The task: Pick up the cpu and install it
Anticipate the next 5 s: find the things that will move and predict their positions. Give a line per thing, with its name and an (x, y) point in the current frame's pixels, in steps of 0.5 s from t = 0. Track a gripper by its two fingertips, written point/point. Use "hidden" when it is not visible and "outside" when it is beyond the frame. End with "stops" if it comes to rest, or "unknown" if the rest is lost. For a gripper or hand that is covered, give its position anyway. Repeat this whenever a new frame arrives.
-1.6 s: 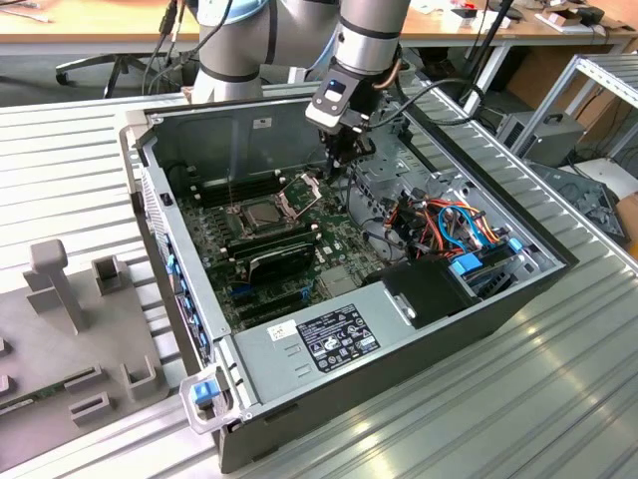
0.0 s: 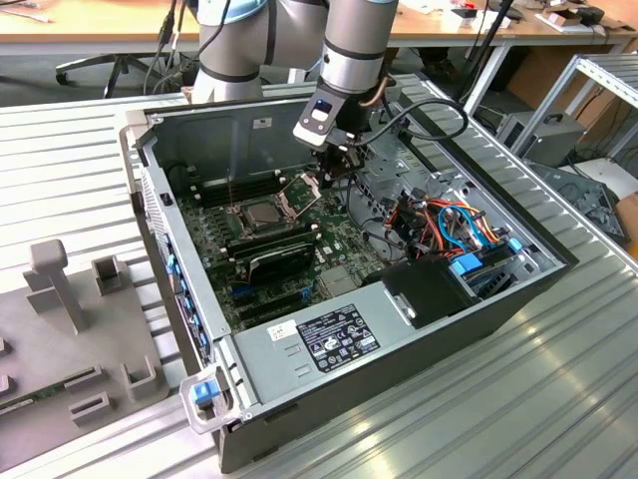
metal CPU socket load plate: (299, 196) (290, 200) (281, 204) (272, 208) (263, 213) stops
gripper: (325, 185)/(325, 185) (324, 185)/(324, 185) (322, 186)/(321, 186) (310, 189)/(310, 188) (290, 193)/(290, 193) (284, 195)/(284, 194) stops

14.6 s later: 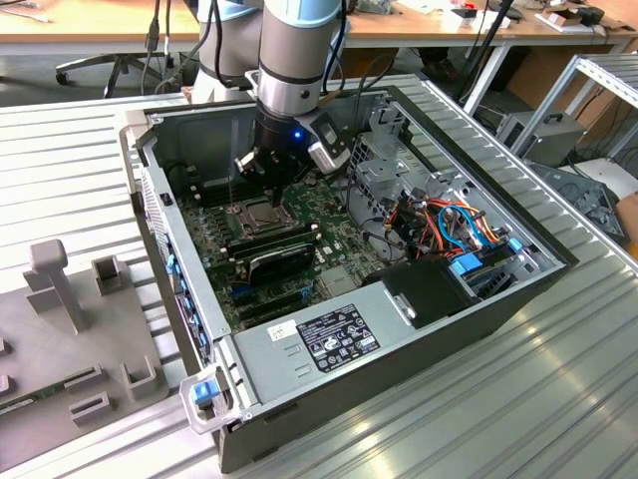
gripper: (274, 201)/(274, 201) (274, 201)/(273, 201) (269, 203)/(269, 203) (267, 205)/(266, 205) (266, 207)/(266, 207) (261, 209)/(261, 209) (255, 211)/(254, 211) (252, 212)/(251, 212) stops

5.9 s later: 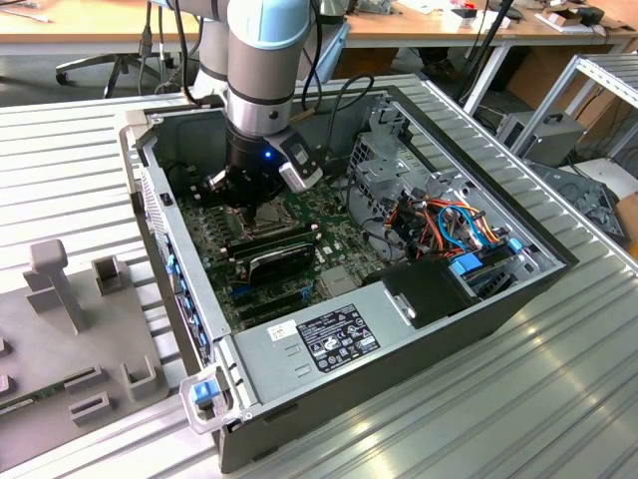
gripper: (249, 217)/(249, 217) (249, 218)/(249, 218) (249, 218)/(249, 219) (249, 219)/(249, 219) (250, 216)/(249, 216) (250, 210)/(250, 211) (251, 205)/(251, 205) (252, 200)/(251, 201) (252, 200)/(251, 200) (262, 198)/(261, 198) (266, 197)/(265, 197)

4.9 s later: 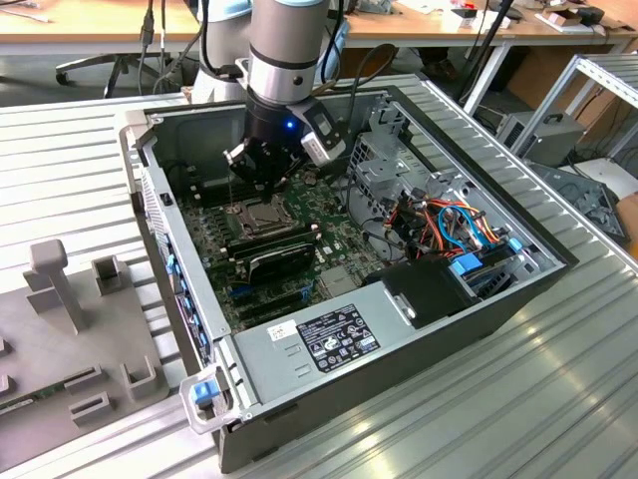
gripper: (266, 197)/(265, 197) (266, 197)/(266, 197) (266, 197)/(266, 197) (265, 197)/(265, 197) (256, 199)/(256, 199) (246, 202)/(245, 202) (239, 203)/(239, 203) (233, 205)/(232, 205) (226, 198)/(226, 198) (225, 197)/(225, 197) (223, 191)/(222, 191)

